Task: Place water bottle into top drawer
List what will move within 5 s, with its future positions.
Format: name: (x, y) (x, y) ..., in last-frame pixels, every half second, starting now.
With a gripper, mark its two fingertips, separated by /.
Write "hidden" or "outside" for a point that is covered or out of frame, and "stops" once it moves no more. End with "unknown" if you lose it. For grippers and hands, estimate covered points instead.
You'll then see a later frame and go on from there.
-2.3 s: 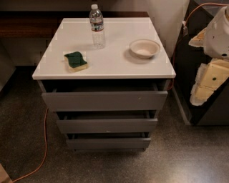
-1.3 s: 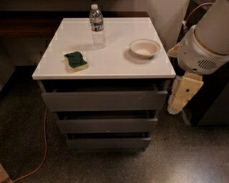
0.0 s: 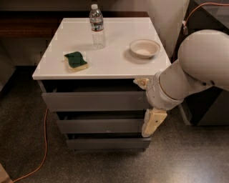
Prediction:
robot gripper: (135, 81)/(145, 135) (127, 85)/(137, 137) (123, 88)/(133, 137) (120, 89)/(129, 135) (117, 88)/(126, 130) (115, 88)/(125, 126) (115, 88)/(124, 123) (114, 87)/(123, 120) (114, 89)/(120, 114) (114, 92)/(117, 108) (114, 94)/(116, 108)

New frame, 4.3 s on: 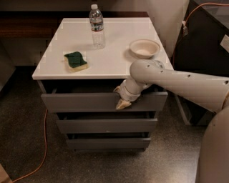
grey drawer: (105, 96) (105, 97) (105, 98) (105, 100) (105, 102) (105, 105) (104, 106) stops
robot gripper: (114, 91)/(117, 108) (114, 93)/(116, 108) (114, 96)/(116, 110) (114, 99)/(116, 112) (114, 103)/(116, 116) (113, 107)/(115, 119) (110, 108)/(114, 130) (107, 105)/(114, 142) (109, 98)/(117, 146) (111, 99)/(116, 130) (112, 99)/(115, 114)

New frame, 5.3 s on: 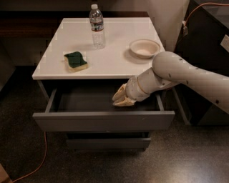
grey drawer: (104, 107) (104, 107) (104, 107) (104, 108) (104, 108) (104, 110) (104, 113) (104, 116) (104, 118) (104, 121) (104, 122)
robot gripper: (113, 99)/(114, 104) (112, 99)/(113, 103) (112, 99)/(113, 102) (110, 104)/(111, 106) (109, 108)/(110, 111) (108, 112)/(109, 115) (108, 117)/(109, 119) (107, 123)/(108, 126) (107, 127)/(108, 130) (106, 130)/(107, 133) (106, 126)/(108, 129)

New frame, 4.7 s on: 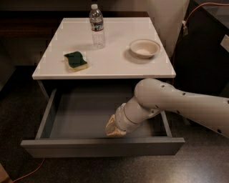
robot gripper: (106, 131)/(107, 135) (107, 123)/(108, 126) (107, 111)/(108, 114) (107, 98)/(108, 101) (108, 85)/(109, 99) (109, 73)/(110, 102) (111, 60)/(112, 106) (118, 51)/(111, 91) (125, 44)/(109, 78) (129, 40)/(108, 69) (130, 39)/(107, 67)

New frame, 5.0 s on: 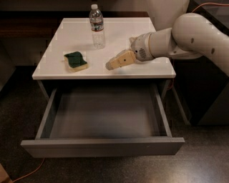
clear plastic water bottle: (97, 28) (97, 28) (97, 28) (97, 28) (97, 28) (97, 28) (97, 28) (98, 27) (98, 24) (98, 22) (97, 24)
robot gripper: (130, 39)/(107, 67) (127, 37)/(103, 57) (123, 33)/(98, 50) (118, 30)/(95, 45) (112, 26)/(94, 40) (107, 23)/(92, 35) (102, 21)/(89, 33) (96, 21)/(87, 29) (93, 20)/(89, 25) (92, 18)/(90, 22) (92, 20)/(89, 24)

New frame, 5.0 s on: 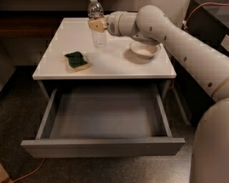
clear plastic water bottle: (97, 24) (97, 29) (97, 34) (100, 40) (108, 54) (115, 67) (113, 69) (111, 82) (109, 92) (108, 100) (107, 106)
robot gripper: (92, 20)/(89, 24) (91, 24)/(88, 29) (91, 29)/(87, 35) (92, 35)/(89, 41) (101, 49)/(98, 56) (109, 62)/(105, 70) (107, 64)/(104, 73) (105, 77)/(103, 85) (104, 87)/(102, 96) (104, 95)/(102, 104) (103, 102)/(101, 111)

